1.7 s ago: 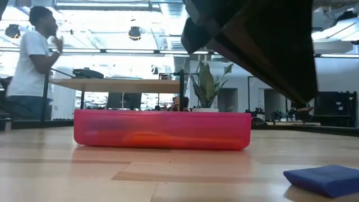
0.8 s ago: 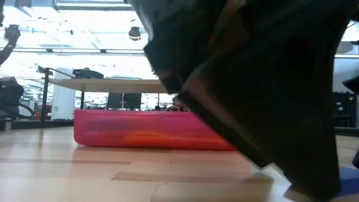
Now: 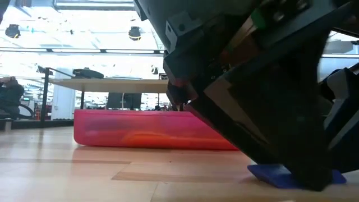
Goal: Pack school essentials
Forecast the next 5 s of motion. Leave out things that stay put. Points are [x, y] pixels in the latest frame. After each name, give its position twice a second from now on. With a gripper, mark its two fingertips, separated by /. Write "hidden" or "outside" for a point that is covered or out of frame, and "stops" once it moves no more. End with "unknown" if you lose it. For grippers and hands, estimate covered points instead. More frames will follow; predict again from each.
blue eraser: [296, 176] [296, 174] [282, 163] [270, 165] [251, 159] [243, 156] [262, 128] [231, 118] [196, 114] hidden hidden
robot's left gripper: [288, 172]/[325, 184] [309, 161]/[310, 162] [299, 135]/[299, 135] [300, 133]/[300, 133] [252, 142]/[289, 150] [233, 143]/[265, 152] [256, 135]/[257, 135] [222, 57]/[222, 57] [194, 108]/[199, 115] [224, 2]/outside outside
robot's right gripper: [351, 160]/[327, 157] outside/[351, 162] outside [317, 154]/[303, 152] [316, 154]/[302, 152] [302, 146]/[291, 145] outside/[342, 156] outside outside outside outside

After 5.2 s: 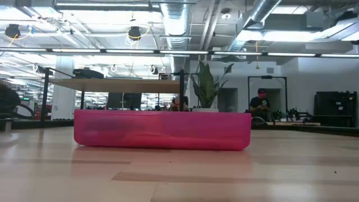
robot's left gripper: outside [101, 1]/outside outside [74, 7]/outside [76, 34]/[61, 20] [81, 52]/[74, 42] [84, 54]/[86, 45] [84, 54]/[86, 41] outside outside [116, 34]/[120, 19]
robot's right gripper: outside outside/[292, 1] [289, 10]/[287, 16] [282, 51]/[280, 55] [283, 59]/[281, 63] [284, 60]/[281, 64] [286, 59]/[283, 63] [304, 48]/[296, 54] [291, 49]/[286, 54] [289, 8]/[284, 17] [279, 23]/[278, 30]

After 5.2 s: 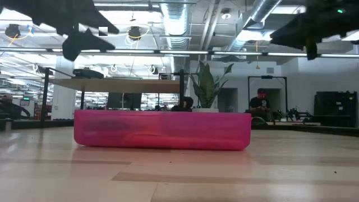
pink plastic pencil box: [162, 130] [162, 130] [162, 130] [162, 130] [162, 130] [147, 131] [141, 131] [133, 131] [129, 127] [128, 125] [126, 126]
robot's left gripper: [118, 45]/[122, 31] [120, 54]/[124, 40] [116, 72]/[120, 55] [114, 97]/[117, 78] [113, 100]/[116, 81] [113, 99]/[117, 80] [106, 88]/[107, 64] [70, 99]/[71, 85] [73, 108]/[74, 99] [76, 109]/[77, 100] [80, 108]/[81, 99]
robot's right gripper: [267, 37]/[269, 42] [240, 88]/[248, 93] [212, 110]/[224, 116] [210, 120]/[221, 125] [213, 119]/[214, 120] [203, 97]/[203, 97] [205, 99]/[208, 102] [195, 118]/[205, 121] [187, 99]/[195, 103] [189, 109]/[198, 112] [192, 115]/[196, 117]

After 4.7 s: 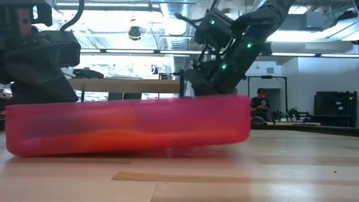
pink plastic pencil box: [128, 126] [124, 127] [114, 123] [104, 118] [99, 115] [124, 114] [155, 112] [135, 111] [123, 115] [122, 113] [121, 111]
robot's left gripper: [78, 108]/[79, 100] [82, 106]/[83, 98] [93, 104]/[95, 95] [100, 14]/outside outside outside [103, 11]/[103, 0] [108, 8]/outside outside [76, 9]/outside [53, 75]/[55, 62]
robot's right gripper: [191, 118]/[199, 121] [194, 112]/[195, 112] [184, 83]/[184, 83] [186, 70]/[186, 70] [186, 67]/[186, 67] [184, 34]/[184, 34] [193, 9]/[193, 9] [192, 26]/[192, 26] [193, 57]/[193, 57] [199, 63]/[199, 63] [199, 56]/[199, 56]

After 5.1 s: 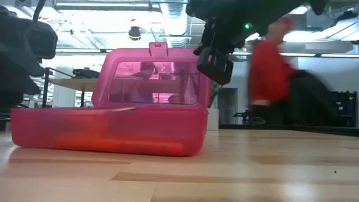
pink plastic pencil box: [121, 111] [109, 108] [116, 102] [117, 107] [115, 115] [133, 105] [152, 96] [166, 92] [174, 98] [179, 101] [179, 101]
robot's left gripper: [44, 82]/[46, 69] [52, 92]/[55, 80] [58, 110]/[61, 99] [74, 109]/[77, 99] [59, 89]/[61, 75] outside outside outside outside [138, 4]/outside [139, 6]/outside
robot's right gripper: [197, 52]/[197, 52] [194, 44]/[194, 44] [198, 37]/[198, 37] [200, 31]/[200, 31] [203, 28]/[203, 28] [207, 17]/[207, 17] outside outside outside [203, 12]/[203, 12] outside

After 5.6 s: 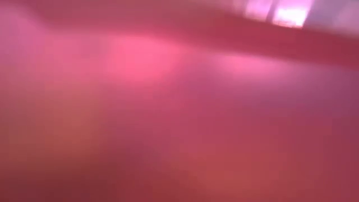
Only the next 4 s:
pink plastic pencil box: [179, 101] [179, 101] [179, 101] [179, 101] [179, 101] [175, 109] [143, 120] [87, 104] [68, 105]
robot's left gripper: outside [137, 7]/outside outside [143, 2]/outside [126, 59]/[126, 59] [113, 77]/[113, 77] [123, 54]/[123, 54] [133, 31]/[133, 31] [135, 48]/[135, 48]
robot's right gripper: outside outside outside outside outside outside [348, 69]/[306, 89] [191, 112]/[193, 114] [161, 114]/[166, 115]

